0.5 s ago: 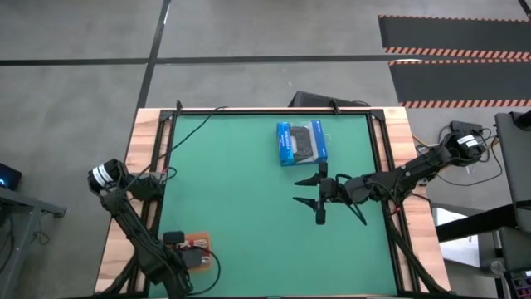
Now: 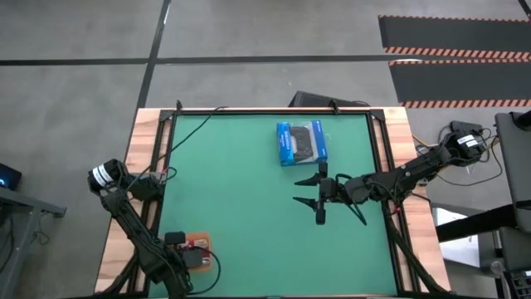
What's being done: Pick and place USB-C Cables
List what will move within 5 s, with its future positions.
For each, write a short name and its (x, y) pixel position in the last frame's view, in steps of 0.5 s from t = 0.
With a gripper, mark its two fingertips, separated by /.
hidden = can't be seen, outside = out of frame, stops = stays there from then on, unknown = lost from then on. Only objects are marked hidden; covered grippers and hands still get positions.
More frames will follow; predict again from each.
robot's left gripper: (183, 266)/(183, 267) (181, 267)/(181, 268) (181, 264)/(181, 269) (192, 268)/(192, 274) (230, 223)/(230, 226) (229, 183)/(229, 183) (216, 165)/(216, 165) (210, 168)/(211, 168) (206, 168)/(206, 168) (210, 172)/(210, 173) (209, 172)/(209, 173)
robot's right gripper: (293, 197)/(294, 185) (293, 197)/(294, 185) (293, 198)/(294, 185) (293, 198)/(294, 185) (292, 191)/(293, 180) (295, 172)/(296, 170) (304, 157)/(304, 157) (321, 157)/(321, 157) (335, 159)/(335, 159) (344, 163)/(344, 163) (340, 173)/(340, 173)

